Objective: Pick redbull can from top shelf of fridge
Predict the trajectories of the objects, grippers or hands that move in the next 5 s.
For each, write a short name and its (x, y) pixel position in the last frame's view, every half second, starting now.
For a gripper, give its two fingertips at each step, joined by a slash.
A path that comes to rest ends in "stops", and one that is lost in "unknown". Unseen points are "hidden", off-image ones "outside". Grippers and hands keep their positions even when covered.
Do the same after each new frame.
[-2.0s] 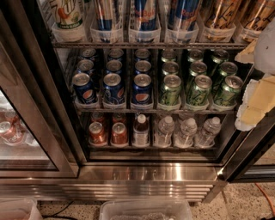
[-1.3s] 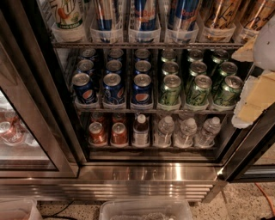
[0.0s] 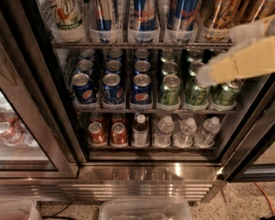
robot gripper with yellow fingers: (199, 80)/(231, 34) (195, 69)/(228, 27) (184, 69)/(222, 29) (169, 74)/(215, 35) (154, 79)/(208, 41) (141, 64)/(206, 32) (138, 53)/(213, 23) (142, 54)/(216, 24) (149, 55)/(223, 25) (156, 56)/(229, 27) (159, 55)/(232, 25)

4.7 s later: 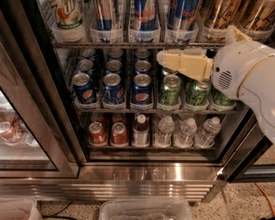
robot gripper with yellow fingers: (158, 57)/(231, 27) (159, 53)/(232, 24) (158, 49)/(230, 21) (155, 44)/(226, 19) (153, 44)/(224, 18) (162, 38)/(211, 20) (165, 36)/(208, 20) (165, 36)/(208, 20) (167, 36)/(209, 21) (168, 36)/(210, 21) (165, 30)/(206, 16)

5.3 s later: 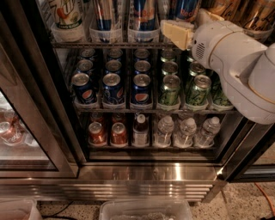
blue and silver Red Bull can: (185, 12) (185, 12) (185, 12) (185, 12) (185, 12) (186, 12) (186, 12) (186, 12) (186, 9) (186, 2) (186, 0)
robot gripper with yellow fingers: (162, 25)/(202, 11) (162, 22)/(202, 8) (162, 19)/(202, 5) (168, 17)/(202, 6) (167, 17)/(201, 7) (169, 16)/(200, 8) (171, 15)/(200, 9) (171, 15)/(200, 9) (169, 13)/(200, 6) (169, 6)/(201, 0) (168, 3)/(201, 0)

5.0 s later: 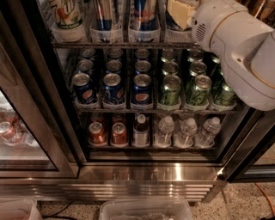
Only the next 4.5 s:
blue and silver Red Bull can: (186, 0) (186, 0) (186, 4) (184, 10) (183, 21) (183, 31) (186, 37) (171, 48) (152, 72) (141, 93)
robot gripper with yellow fingers: (168, 3)/(201, 0) (168, 2)/(202, 0) (167, 7)/(202, 0) (164, 14)/(201, 3) (163, 28)/(199, 15) (163, 41)/(199, 27) (166, 49)/(202, 33) (152, 63)/(187, 42) (135, 91)/(166, 63) (125, 114)/(155, 82)

